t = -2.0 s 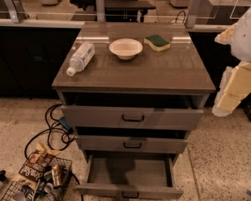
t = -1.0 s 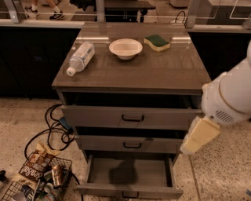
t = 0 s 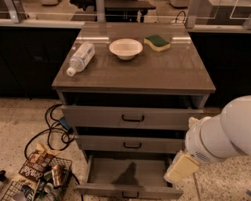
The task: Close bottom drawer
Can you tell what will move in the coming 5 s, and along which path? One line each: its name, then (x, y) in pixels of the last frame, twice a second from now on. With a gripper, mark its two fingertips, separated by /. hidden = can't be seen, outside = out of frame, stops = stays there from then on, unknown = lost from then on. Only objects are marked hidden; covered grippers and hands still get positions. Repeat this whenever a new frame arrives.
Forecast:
robot gripper with yellow fingers: (190, 121)/(168, 179) (176, 128)/(157, 184) (159, 139)/(144, 195) (146, 152)/(135, 199) (145, 158)/(139, 199) (152, 160)/(148, 199) (158, 165)/(158, 199) (161, 171)/(165, 199) (160, 175)/(164, 199) (158, 179)/(162, 199) (155, 188)/(159, 199)

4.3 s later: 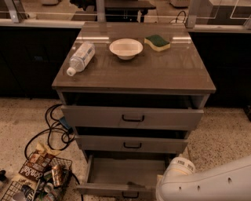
robot gripper with yellow fingers: (159, 177)/(163, 199) (156, 185)/(160, 199) (153, 193)/(158, 199) (152, 193)/(157, 199) (149, 194)/(153, 199) (144, 197)/(147, 199) (140, 199)/(142, 199) (137, 199)/(137, 199) (136, 199)/(134, 199) (135, 198)/(134, 199) (135, 197)/(133, 199)

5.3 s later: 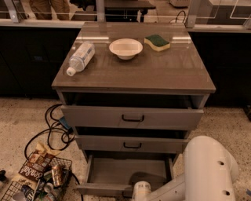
grey drawer with black handle: (130, 176) (130, 176) (130, 176) (130, 176) (130, 176) (130, 174) (130, 170) (130, 168) (130, 166) (130, 164) (130, 162)
robot gripper with yellow fingers: (135, 196)/(133, 199) (135, 196)/(133, 199) (135, 195)/(132, 199) (135, 194)/(132, 199) (136, 193)/(132, 199) (137, 188)/(133, 199) (138, 184)/(133, 199) (138, 181)/(134, 199) (139, 178)/(135, 199) (139, 175)/(136, 195) (140, 172)/(137, 190)

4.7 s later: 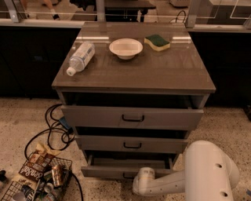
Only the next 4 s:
grey drawer with black handle: (130, 163) (130, 161) (130, 159) (130, 157) stops
robot gripper with yellow fingers: (140, 174)/(136, 194) (141, 171)/(137, 189) (142, 167)/(139, 184) (143, 163)/(140, 179) (144, 161)/(141, 177) (144, 161)/(141, 178) (144, 161)/(140, 179) (143, 161)/(140, 180) (142, 161)/(138, 184)

